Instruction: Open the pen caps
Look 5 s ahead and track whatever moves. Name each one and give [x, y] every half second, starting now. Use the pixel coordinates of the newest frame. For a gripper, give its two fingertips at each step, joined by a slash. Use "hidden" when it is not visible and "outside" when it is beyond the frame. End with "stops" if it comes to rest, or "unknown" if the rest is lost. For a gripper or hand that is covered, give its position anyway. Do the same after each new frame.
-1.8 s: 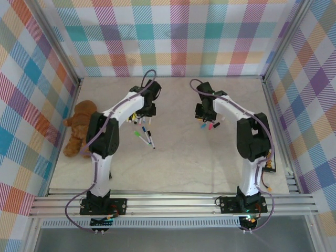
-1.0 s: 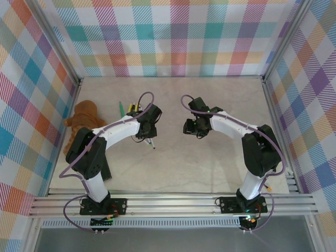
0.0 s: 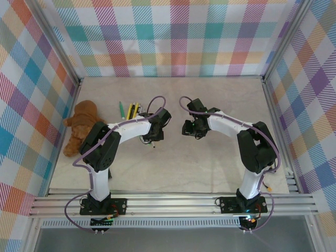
white pen with black end: [152, 140] [150, 141] [149, 142] [153, 140] [157, 140] [172, 141] [176, 142] [179, 142] [179, 142] [179, 143] [178, 151]
black pen cap: hidden hidden hidden hidden hidden [175, 133] [179, 134] [182, 133] [182, 133] hidden hidden
robot's left gripper: [152, 138]/[155, 138] [150, 139]/[153, 139] [148, 139]/[152, 139] [150, 139]/[154, 139] [154, 139]/[154, 139] [175, 140]/[175, 140] [176, 142]/[176, 142] [180, 140]/[180, 140] stops
robot's right gripper: [185, 134]/[191, 135] [184, 133]/[190, 135] [184, 134]/[190, 135] [184, 135]/[190, 136] [183, 133]/[189, 134] [179, 131]/[185, 133] [178, 133]/[184, 136] [178, 132]/[183, 135] [179, 133]/[180, 134] stops

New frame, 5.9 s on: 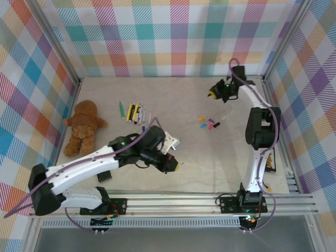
white pen with black end: [177, 166] [159, 138] [158, 127] [156, 125] [156, 127] [155, 128] [155, 128] [155, 128] [155, 128] [155, 128] hidden
black pen cap: [209, 96] [206, 103] [209, 115] [211, 117] hidden hidden hidden hidden hidden hidden hidden
white pen with blue end: hidden hidden [144, 138] [144, 138] [144, 138] [144, 138] [144, 138] [145, 137] [149, 135] [156, 132] [167, 134]
dark blue pen cap: [143, 129] hidden [143, 129] [143, 129] hidden hidden hidden hidden hidden hidden [169, 124]
robot's left gripper: [177, 166]/[177, 166] [162, 134]/[163, 134] [158, 129]/[159, 129] [153, 125]/[157, 125] [153, 123]/[157, 123] [138, 123]/[144, 123] [138, 134]/[144, 134] [142, 137]/[146, 137] [145, 136]/[145, 136] [157, 129]/[157, 129] [168, 133]/[168, 133]
robot's right gripper: [208, 93]/[209, 94] [205, 107]/[205, 108] [209, 112]/[210, 113] [210, 117]/[211, 117] [209, 117]/[214, 119] [209, 115]/[214, 117] [198, 122]/[203, 124] [197, 123]/[202, 125] [194, 124]/[199, 126] [180, 126]/[187, 130] [172, 123]/[178, 128]

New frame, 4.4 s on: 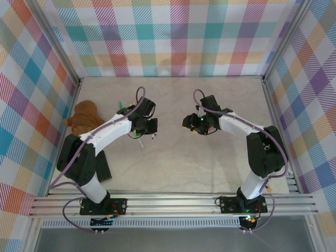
white pen with blue end: [153, 131] [166, 133] [170, 135] [170, 135] [171, 136] [169, 133] [165, 128] [160, 123] [156, 118] [153, 117] hidden
dark blue pen cap: hidden [169, 124] [172, 125] hidden hidden hidden hidden [192, 122] [197, 125] [200, 126] [200, 126]
robot's left gripper: [153, 130]/[153, 130] [167, 133]/[167, 133] [170, 135]/[170, 135] [172, 134]/[172, 134] [172, 135]/[174, 135] [175, 140]/[176, 140] [161, 144]/[163, 145] [161, 125]/[162, 125] [153, 118]/[154, 118] [151, 119]/[154, 119] [147, 119]/[151, 119]
robot's right gripper: [183, 126]/[190, 130] [173, 123]/[179, 128] [172, 123]/[178, 128] [170, 123]/[176, 128] [171, 126]/[172, 127] [172, 126]/[172, 127] [196, 104]/[196, 104] [191, 121]/[192, 122] [197, 124]/[198, 124] [199, 125]/[203, 126] [197, 121]/[203, 123]

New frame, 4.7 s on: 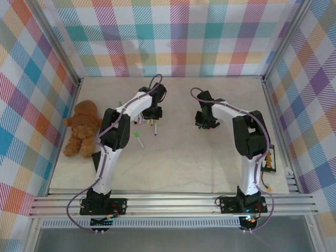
white pen with green end: [140, 142] [140, 142] [140, 142] [140, 142] [138, 142] [155, 139] [170, 137] [173, 138] [175, 139] [176, 139] [169, 147]
green pen cap: [136, 134] [136, 134] hidden hidden hidden [169, 128] [172, 128] [176, 129] [177, 131] hidden hidden
robot's left gripper: [151, 119]/[154, 119] [138, 119]/[142, 118] [127, 145]/[135, 143] [135, 143]/[142, 141] [137, 143]/[138, 143] [153, 142]/[153, 142] [172, 136]/[172, 136] [174, 139]/[174, 139] [176, 139]/[176, 139] [176, 142]/[179, 142] [180, 147]/[181, 147]
robot's right gripper: [199, 125]/[203, 126] [193, 118]/[200, 120] [192, 127]/[198, 128] [190, 127]/[196, 128] [188, 128]/[195, 130] [180, 128]/[187, 130] [175, 130]/[183, 134] [177, 126]/[184, 131] [175, 129]/[178, 130] [176, 129]/[176, 130] [180, 130]/[180, 131]

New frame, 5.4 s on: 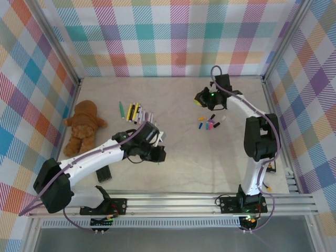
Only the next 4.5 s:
white pen with green end: [160, 156] [160, 146] [161, 137] [162, 127] [161, 128] stops
green pen cap: [196, 102] [197, 111] [197, 121] [197, 130] [199, 129] stops
robot's left gripper: [164, 159]/[165, 159] [162, 139]/[163, 139] [160, 134]/[161, 134] [161, 129]/[162, 129] [157, 128]/[161, 129] [155, 123]/[163, 123] [141, 118]/[160, 118] [117, 124]/[137, 125] [92, 134]/[110, 128] [97, 130]/[114, 124]
robot's right gripper: [195, 100]/[195, 101] [192, 116]/[193, 116] [193, 121]/[194, 121] [198, 127]/[198, 127] [198, 126]/[202, 127] [196, 120]/[204, 122] [199, 129]/[216, 131] [208, 132]/[228, 132] [204, 127]/[224, 124] [223, 114]/[242, 114]

